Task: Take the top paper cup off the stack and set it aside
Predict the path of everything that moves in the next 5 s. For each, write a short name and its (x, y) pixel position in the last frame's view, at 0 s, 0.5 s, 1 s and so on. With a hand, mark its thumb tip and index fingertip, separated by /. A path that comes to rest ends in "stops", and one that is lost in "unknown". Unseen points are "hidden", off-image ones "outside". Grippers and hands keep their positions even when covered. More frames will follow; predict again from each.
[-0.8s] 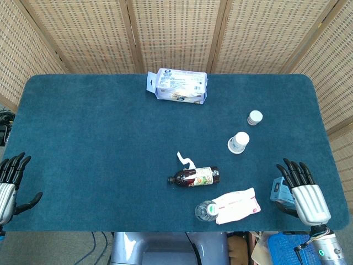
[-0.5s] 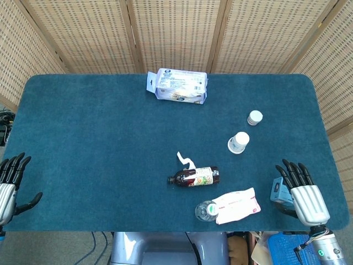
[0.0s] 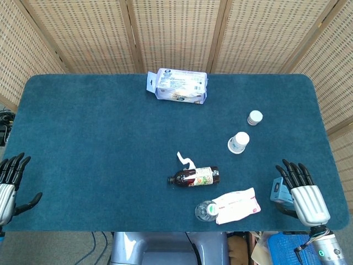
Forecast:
right robot hand: (276, 203)/(276, 166) (275, 202)/(275, 165) (256, 183)/(252, 145) (242, 163)/(236, 132) (237, 151)/(230, 125) (243, 150)/(237, 126) stops

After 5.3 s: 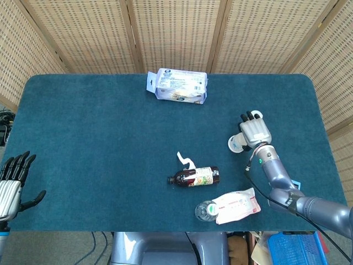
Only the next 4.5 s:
white paper cup with blue print: (239, 142) (239, 137) (242, 138) (245, 138) (249, 136) (256, 130) (270, 136) (274, 148) (269, 159) (270, 161)
right robot hand: (243, 147)/(239, 127) (243, 144)/(238, 123) (245, 144)/(240, 123) (248, 145)/(243, 122) (252, 143)/(246, 120) (260, 139)/(253, 114) (274, 143)/(270, 117) (278, 154)/(276, 131) (273, 164)/(272, 142) (282, 167)/(278, 137)

